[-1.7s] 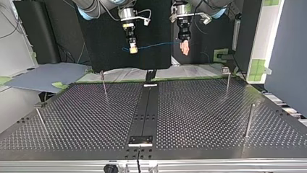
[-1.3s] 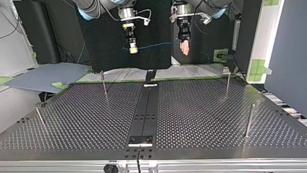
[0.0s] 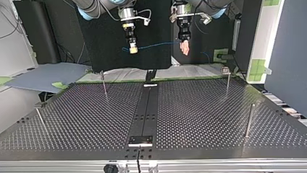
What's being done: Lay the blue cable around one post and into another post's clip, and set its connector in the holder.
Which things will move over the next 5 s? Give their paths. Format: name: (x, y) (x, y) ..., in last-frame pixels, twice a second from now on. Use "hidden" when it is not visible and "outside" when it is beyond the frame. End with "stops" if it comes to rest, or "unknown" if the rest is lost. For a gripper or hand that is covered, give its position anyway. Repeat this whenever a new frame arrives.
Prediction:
robot's left gripper: (185, 47) (185, 47) (185, 47) (185, 47) (185, 47) (181, 43) (181, 43) (181, 43) (182, 43) (193, 36) (192, 44)
robot's right gripper: (133, 50) (133, 50) (133, 50) (133, 50) (133, 50) (133, 50) (133, 50) (137, 45) (136, 43) (130, 44) (126, 52)

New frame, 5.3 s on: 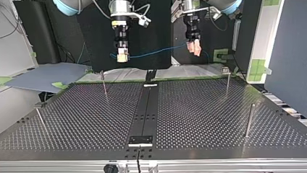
blue cable: (164, 49) (164, 57) (173, 57) (182, 64) (191, 70) (201, 76) (210, 85) (216, 91) (220, 96) (221, 99) (219, 100)
robot's left gripper: (194, 47) (197, 55) (213, 61) (227, 69) (241, 83) (251, 89) (270, 98) (272, 108) (280, 114) (280, 118) (271, 116)
robot's right gripper: (123, 58) (122, 65) (132, 64) (142, 69) (150, 72) (159, 76) (164, 88) (167, 89) (171, 90) (171, 93) (168, 95)

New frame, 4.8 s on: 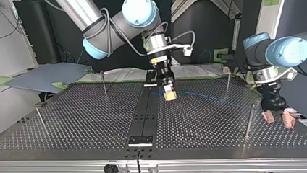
blue cable: (221, 99) (216, 102) (210, 108) (203, 108) (198, 106) (194, 102) (192, 97) (190, 94) (186, 87) (183, 84) (185, 81)
robot's left gripper: (277, 117) (267, 116) (261, 113) (257, 111) (256, 111) (257, 111) (257, 111) (256, 111) (254, 112) stops
robot's right gripper: (169, 94) (164, 96) (148, 100) (128, 96) (114, 92) (107, 83) (105, 75) (96, 68) (86, 60) (78, 62) (81, 67)

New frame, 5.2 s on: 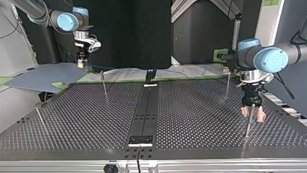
blue cable: (187, 78) (186, 80) (184, 81) (185, 81) (186, 82) (186, 82) (185, 85) (186, 85) (187, 85) stops
robot's left gripper: (252, 112) (252, 112) (253, 112) (253, 112) (252, 112) (252, 112) (254, 112) (256, 112) (253, 112) (248, 106) (266, 103)
robot's right gripper: (83, 64) (76, 63) (78, 62) (80, 64) (85, 62) (86, 66) (77, 62) (86, 63) stops

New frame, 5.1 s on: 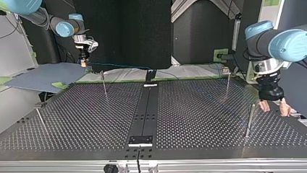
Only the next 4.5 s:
robot's left gripper: (273, 106) (298, 115) (283, 110) (277, 103) (275, 105) (273, 105) (275, 107) (279, 110) (278, 113) (273, 116)

